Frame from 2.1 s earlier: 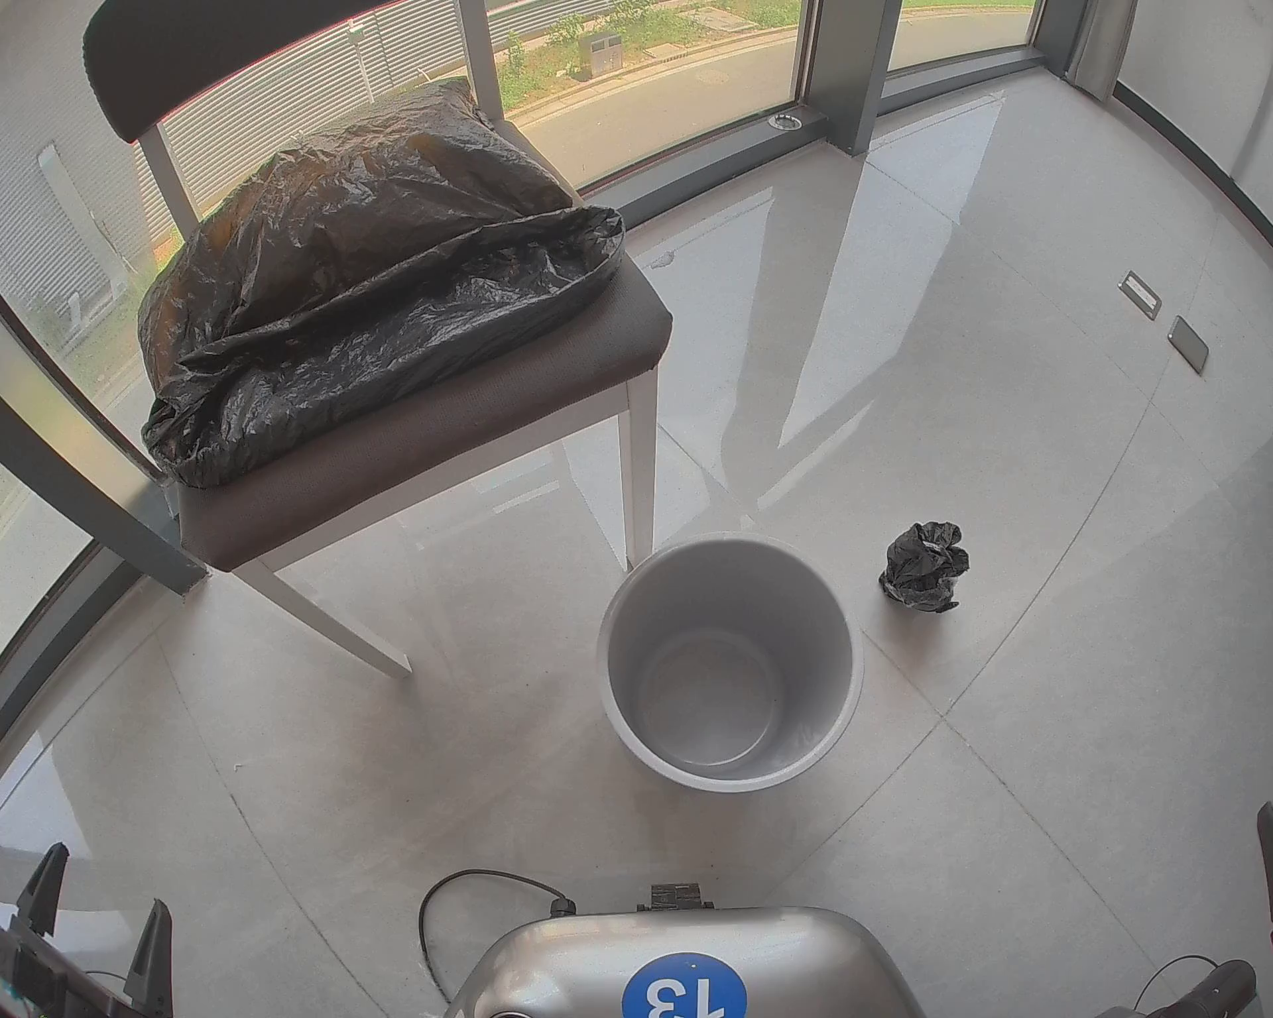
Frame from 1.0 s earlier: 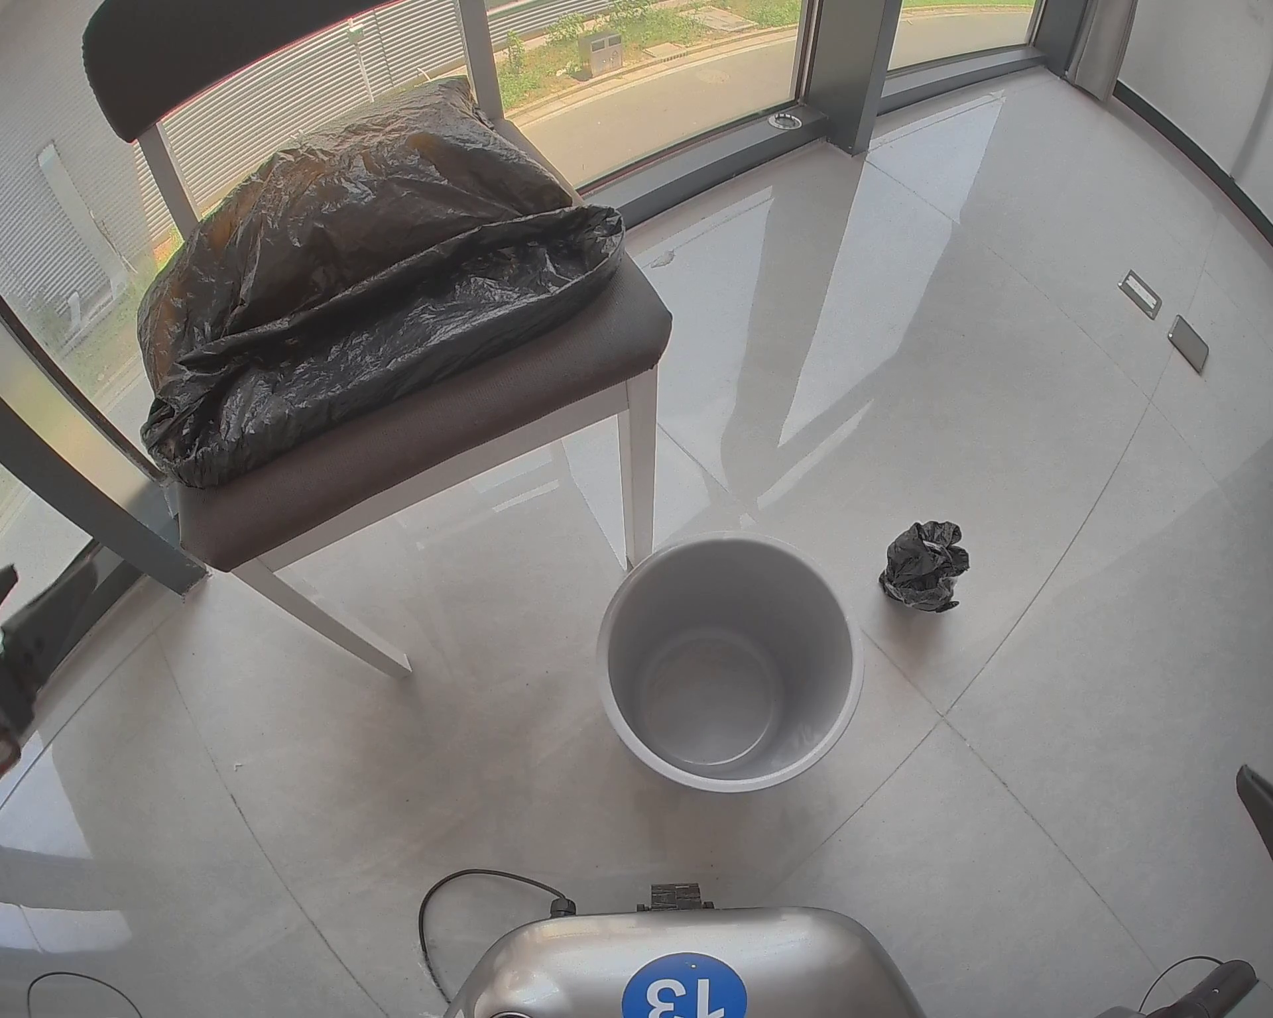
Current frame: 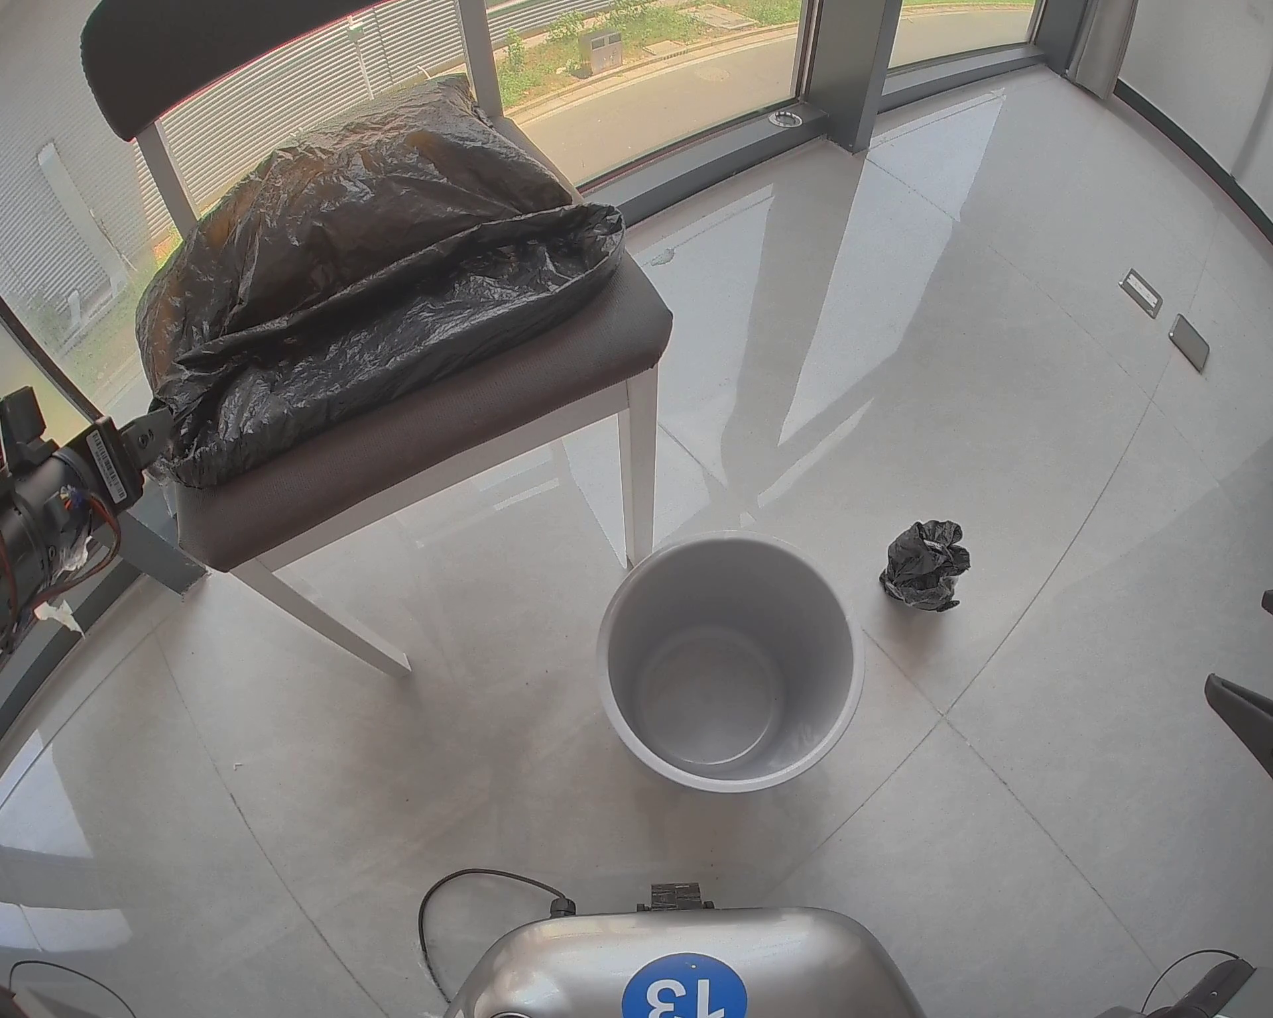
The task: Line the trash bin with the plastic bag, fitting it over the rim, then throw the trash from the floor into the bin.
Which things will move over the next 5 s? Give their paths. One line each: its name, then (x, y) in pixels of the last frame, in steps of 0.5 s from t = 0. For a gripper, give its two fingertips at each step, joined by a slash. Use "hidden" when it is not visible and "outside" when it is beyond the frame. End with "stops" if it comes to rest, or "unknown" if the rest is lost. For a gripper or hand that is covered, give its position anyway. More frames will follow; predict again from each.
large black plastic bag: (372, 282) (372, 280) (372, 277) (382, 272) (398, 266) (469, 301) (564, 325) (697, 260) (831, 235) (895, 367) (868, 439)
robot's left gripper: (80, 482)/(168, 426) (116, 448)/(206, 390) (127, 460)/(218, 406) (173, 443)/(181, 438) (197, 402)/(201, 400) (380, 270)/(387, 267) (492, 3)/outside outside outside (1149, 176)/(1160, 177) (1017, 279)/(1026, 280)
robot's right gripper: (1215, 673)/(1268, 597) (1215, 673)/(1267, 594) (1208, 679)/(1261, 601) (1205, 663)/(1258, 588) (1203, 667)/(1257, 592) (1191, 687)/(1247, 612) (1152, 677)/(1215, 609) (1085, 655)/(1151, 574) (1002, 576)/(1076, 493) (897, 539)/(986, 464) (915, 633)/(1001, 537)

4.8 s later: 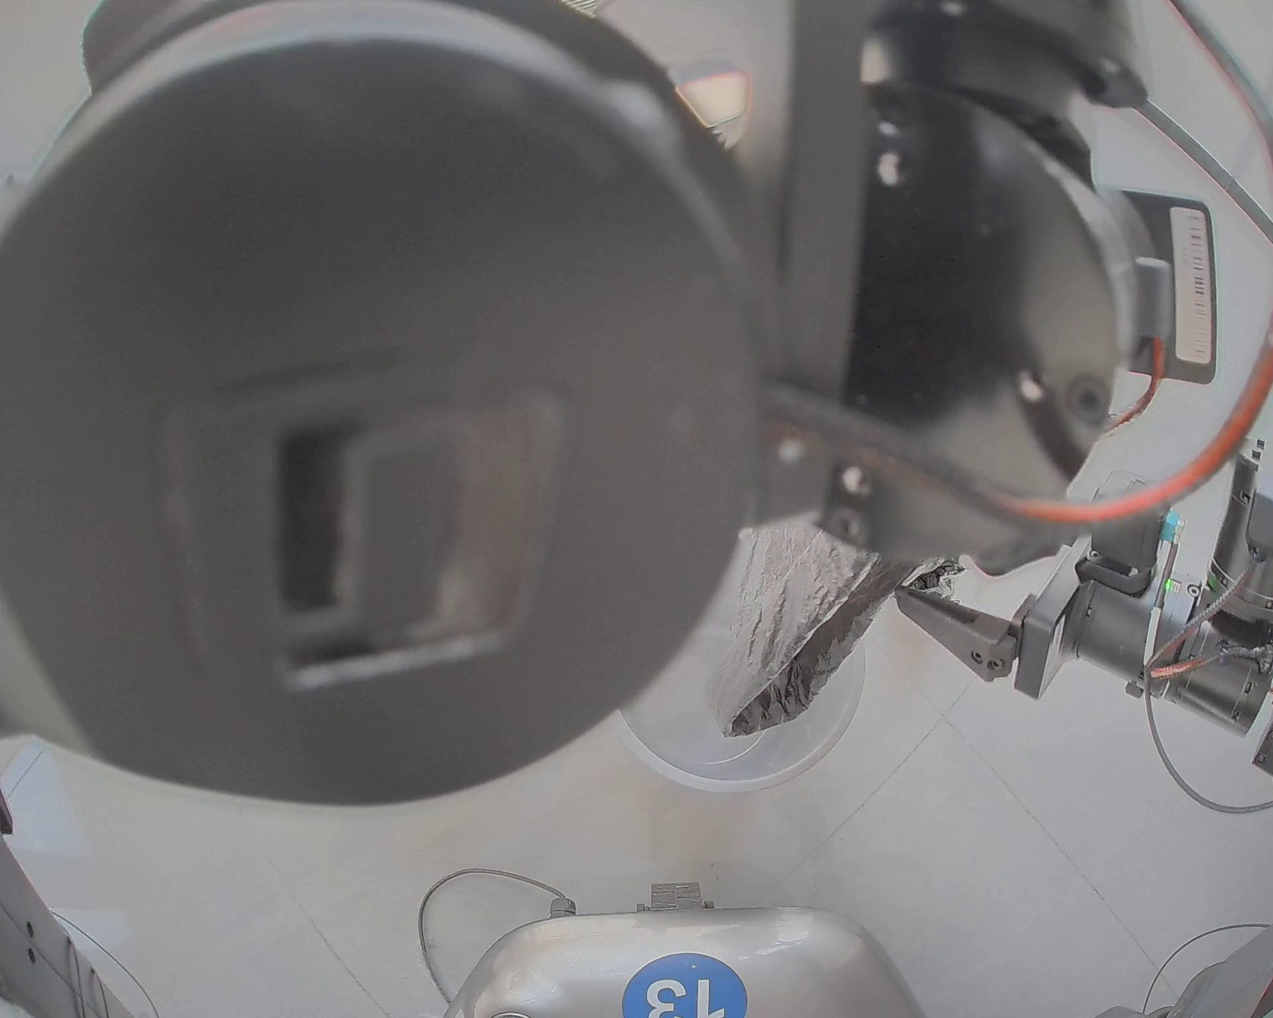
large black plastic bag: (865, 447) (871, 427) (858, 353) (860, 280) (885, 248) (895, 258) (893, 258) (903, 298) (920, 504) (837, 598) (728, 638)
robot's left gripper: (1082, 263)/(1091, 264) (975, 346)/(984, 349) (929, 96)/(940, 95) (933, 4)/(944, 3) outside outside outside outside (989, 339)/(1001, 340) (707, 616)/(718, 621) (690, 644)/(701, 647)
robot's right gripper: (900, 586)/(988, 500) (928, 667)/(1012, 562) (925, 719)/(1007, 604) (898, 763)/(979, 650) (863, 613)/(956, 543) (839, 553)/(935, 499) (788, 490)/(885, 452) (813, 502)/(818, 500) (912, 713)/(917, 709) (826, 836)/(830, 831) (721, 850)/(725, 845)

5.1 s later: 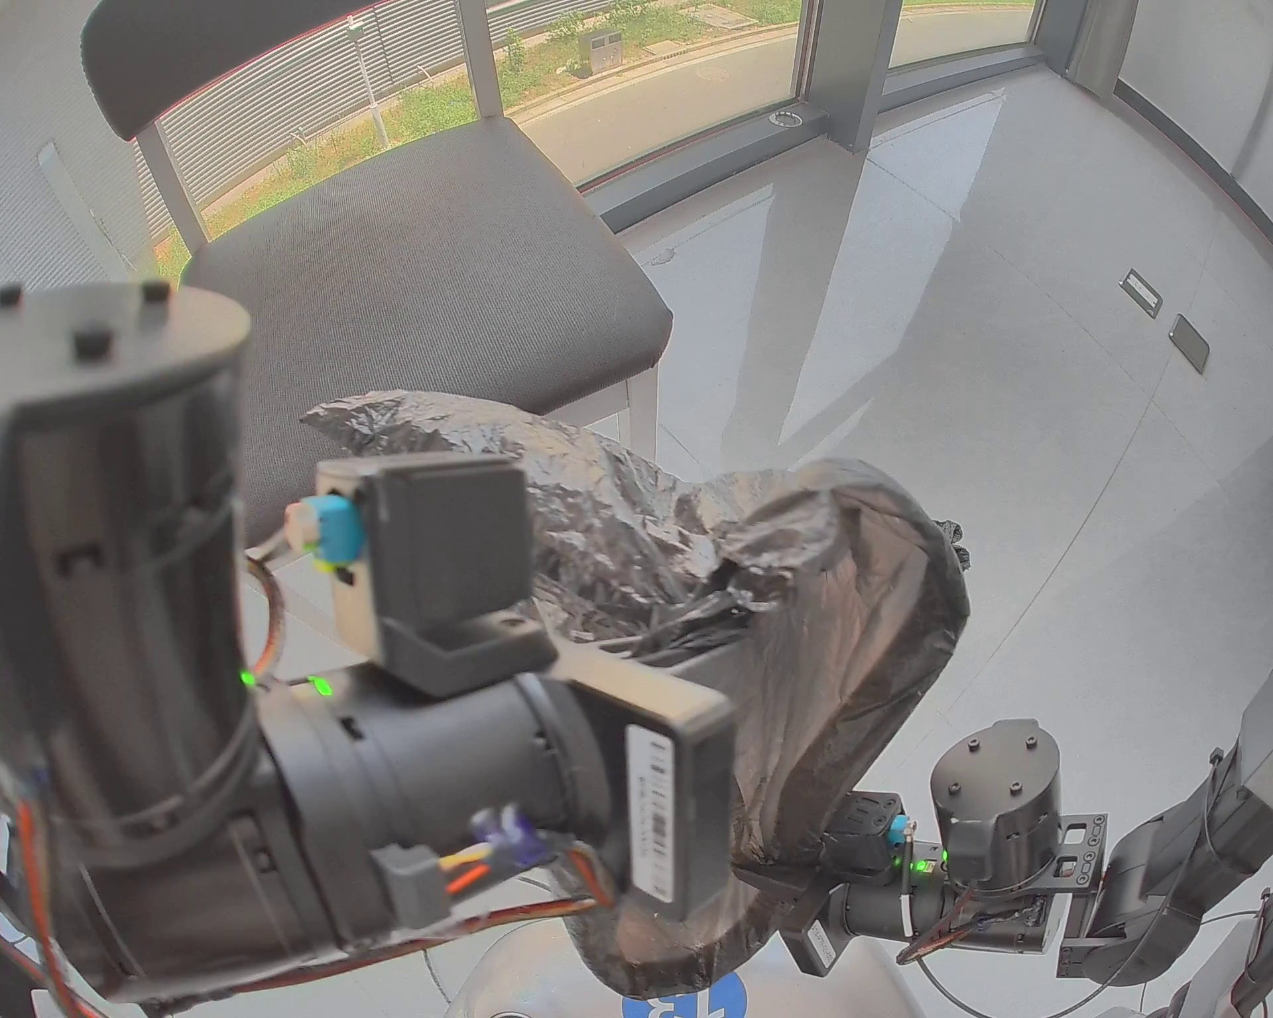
large black plastic bag: (706, 646) (789, 709) (791, 704) (771, 696) (784, 680) (780, 672) (770, 648) (776, 668) (768, 684) (772, 694) (774, 699)
robot's left gripper: (736, 654)/(747, 657) (754, 622)/(761, 623) (701, 621)/(707, 621) (650, 649)/(655, 649) (730, 650)/(735, 651) (741, 664)/(746, 665) (722, 651)/(727, 651) (720, 667)/(724, 667) (718, 678)/(722, 679) (731, 683)/(736, 684) (742, 698)/(746, 699)
robot's right gripper: (732, 863)/(736, 858) (891, 880)/(895, 876) (904, 811)/(908, 807) (886, 787)/(891, 783) (875, 763)/(879, 759) (875, 742)/(879, 738) (865, 695)/(870, 691) (863, 726)/(867, 722) (858, 734)/(862, 729) (858, 744)/(862, 739) (856, 751)/(860, 746)

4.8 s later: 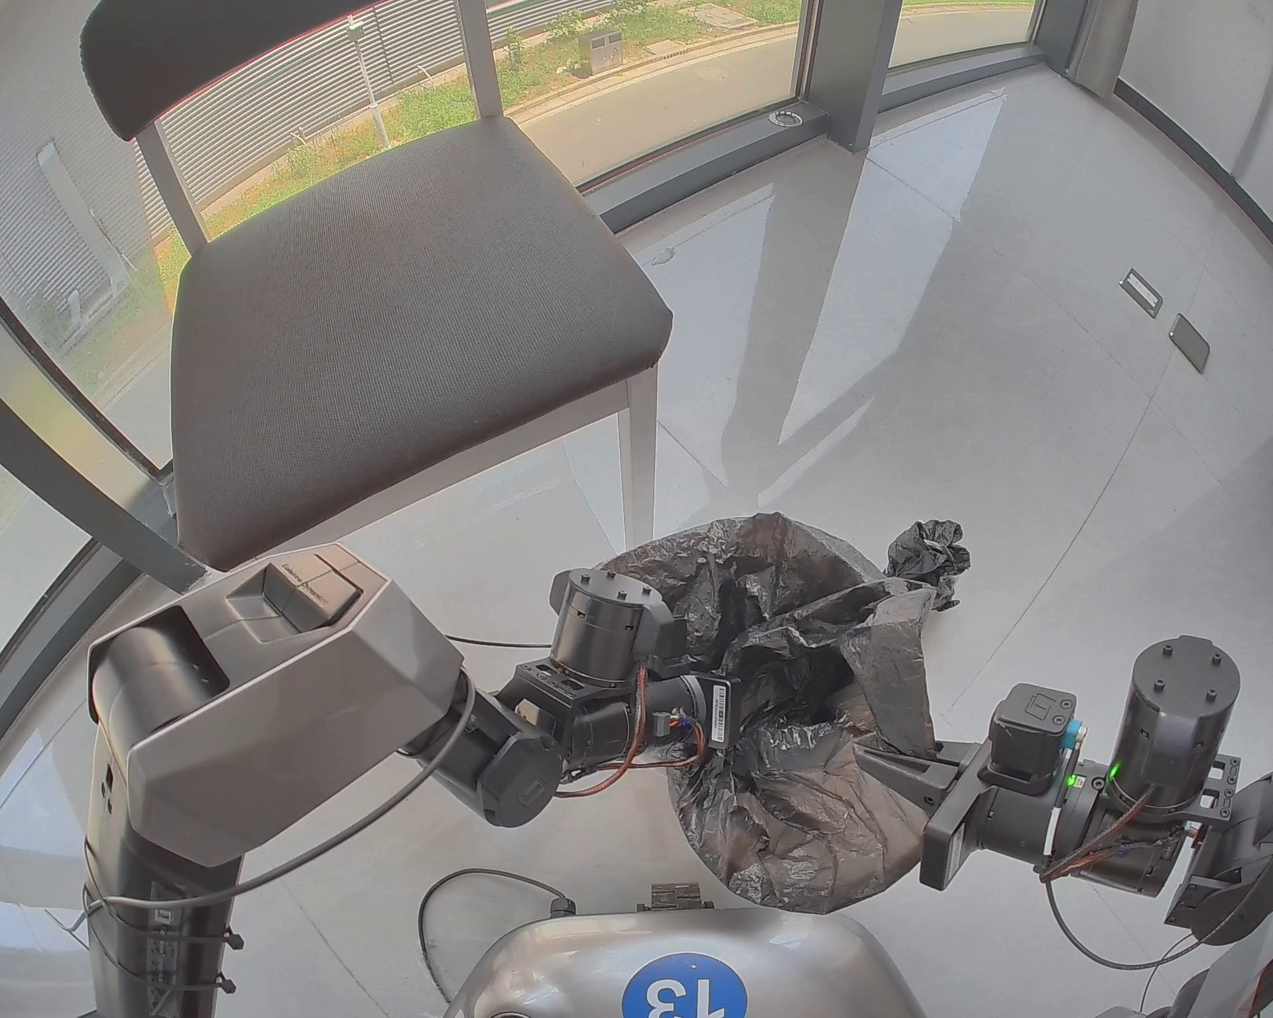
large black plastic bag: (774, 698) (774, 702) (779, 690) (794, 660) (788, 649) (780, 665) (772, 646) (784, 637) (808, 640) (834, 645) (837, 663)
robot's left gripper: (740, 689)/(744, 690) (732, 688)/(736, 689) (730, 661)/(734, 662) (765, 609)/(769, 609) (753, 607)/(757, 605) (697, 568)/(701, 567) (654, 551)/(659, 549) (662, 565)/(666, 563) (775, 587)/(780, 585) (774, 638)/(779, 637) (779, 671)/(784, 670)
robot's right gripper: (857, 750)/(862, 745) (856, 753)/(860, 748) (852, 757)/(856, 752) (859, 762)/(863, 758) (882, 780)/(886, 776) (893, 794)/(897, 790) (907, 748)/(911, 744) (925, 687)/(929, 683) (960, 660)/(965, 656) (977, 641)/(980, 637) (965, 620)/(969, 616)

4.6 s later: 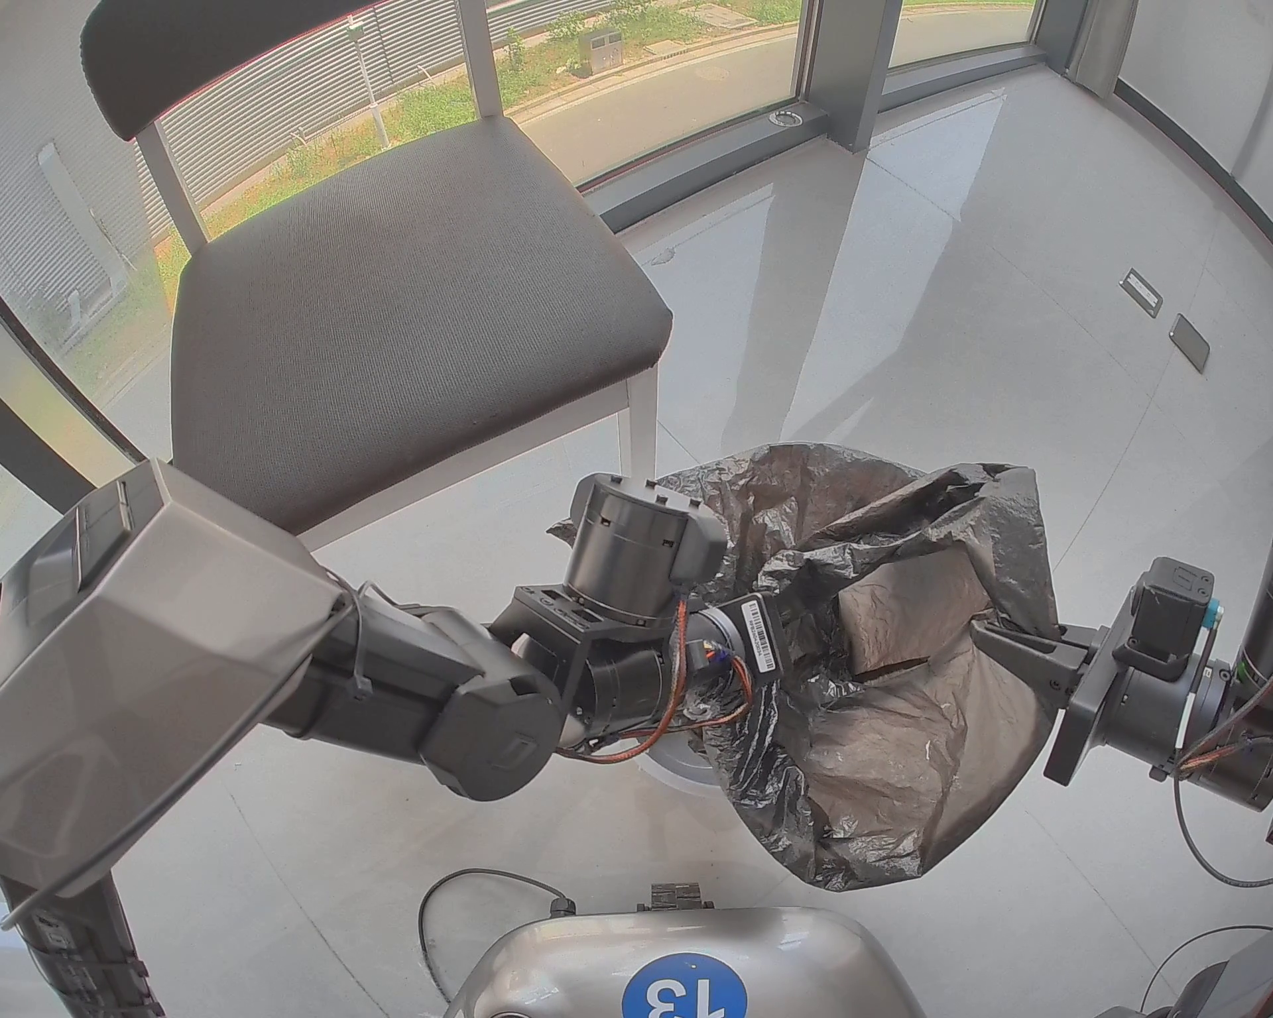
large black plastic bag: (839, 646) (837, 667) (834, 688) (804, 682) (754, 686) (722, 678) (769, 665) (774, 674) (770, 661) (742, 649) (736, 645)
robot's left gripper: (767, 644)/(773, 643) (786, 676)/(791, 675) (792, 688)/(798, 686) (788, 675)/(793, 674) (755, 697)/(760, 696) (689, 667)/(694, 666) (724, 636)/(729, 635) (717, 647)/(722, 646) (712, 634)/(716, 633) (714, 632)/(719, 631) (716, 618)/(721, 616)
robot's right gripper: (976, 626)/(979, 622) (963, 618)/(967, 614) (937, 734)/(940, 729) (876, 718)/(879, 714) (796, 697)/(800, 694) (804, 702)/(808, 699) (902, 699)/(906, 697) (911, 712)/(915, 710) (910, 687)/(930, 676) (886, 667)/(960, 625) (843, 767)/(918, 703)

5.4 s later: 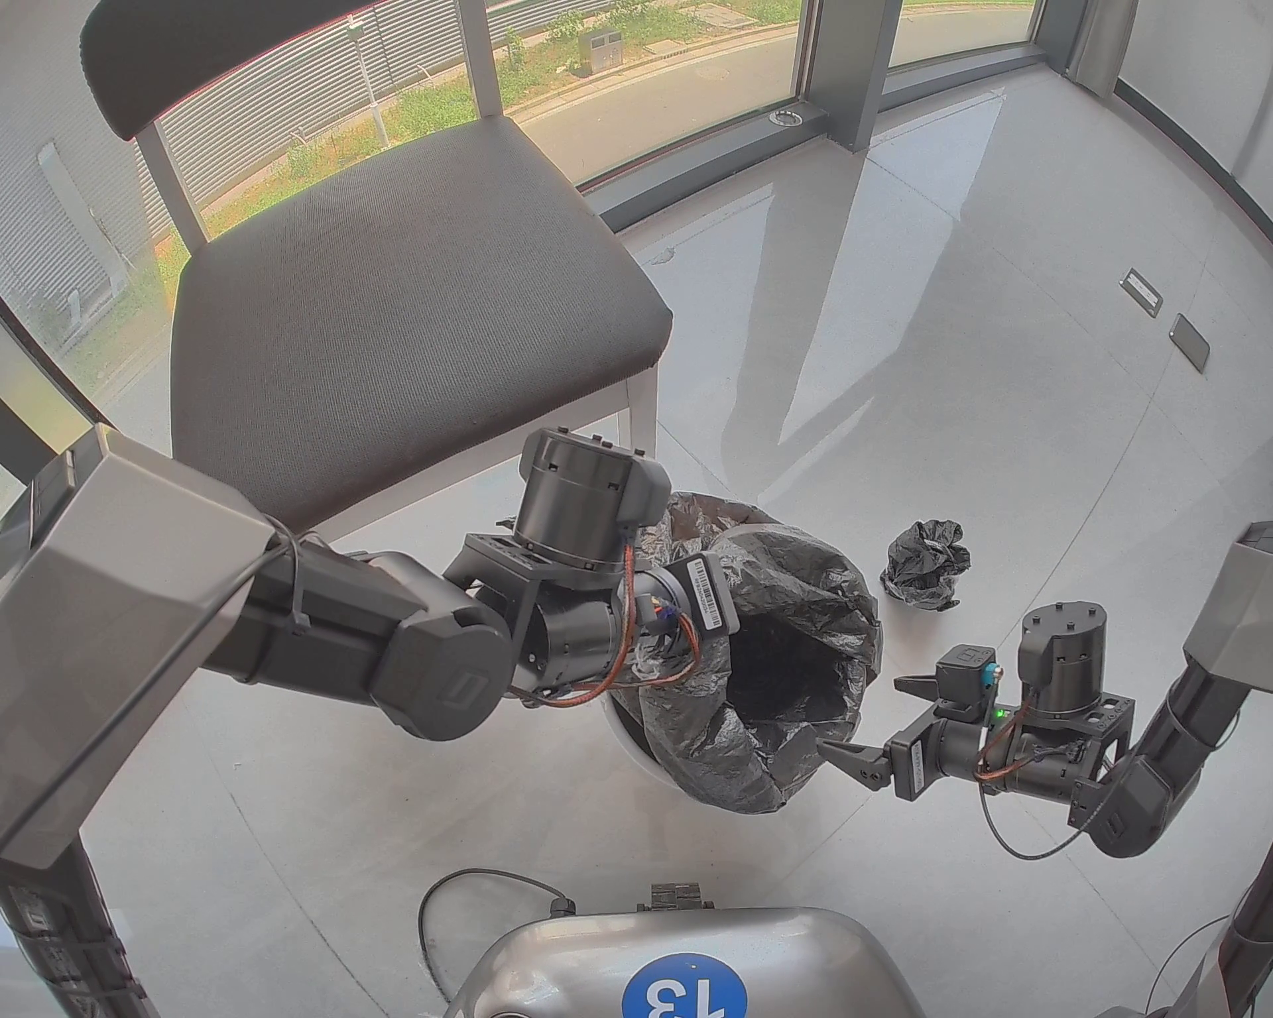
large black plastic bag: (736, 644) (735, 646) (735, 648) (734, 660) (734, 708) (798, 716) (845, 715) (830, 690) (832, 689) (837, 686) (841, 684)
gray trash bin: (730, 664) (731, 666) (731, 668) (730, 683) (722, 746) (788, 743) (842, 735) (843, 708) stops
robot's left gripper: (711, 610)/(716, 609) (715, 619)/(720, 617) (716, 630)/(721, 629) (720, 635)/(726, 634) (728, 647)/(733, 646) (789, 657)/(794, 656) (852, 670)/(857, 669) (866, 675)/(871, 674) (872, 665)/(877, 664) (884, 647)/(890, 646) (897, 640)/(902, 638)
robot's right gripper: (821, 740)/(896, 686) (811, 675)/(891, 625) (782, 682)/(856, 611) (793, 676)/(850, 624) (817, 675)/(829, 663) (890, 689)/(900, 679) (901, 705)/(952, 658) (902, 719)/(975, 656) (948, 713)/(1026, 648) (1007, 727)/(1083, 651) (1026, 845)/(1085, 766)

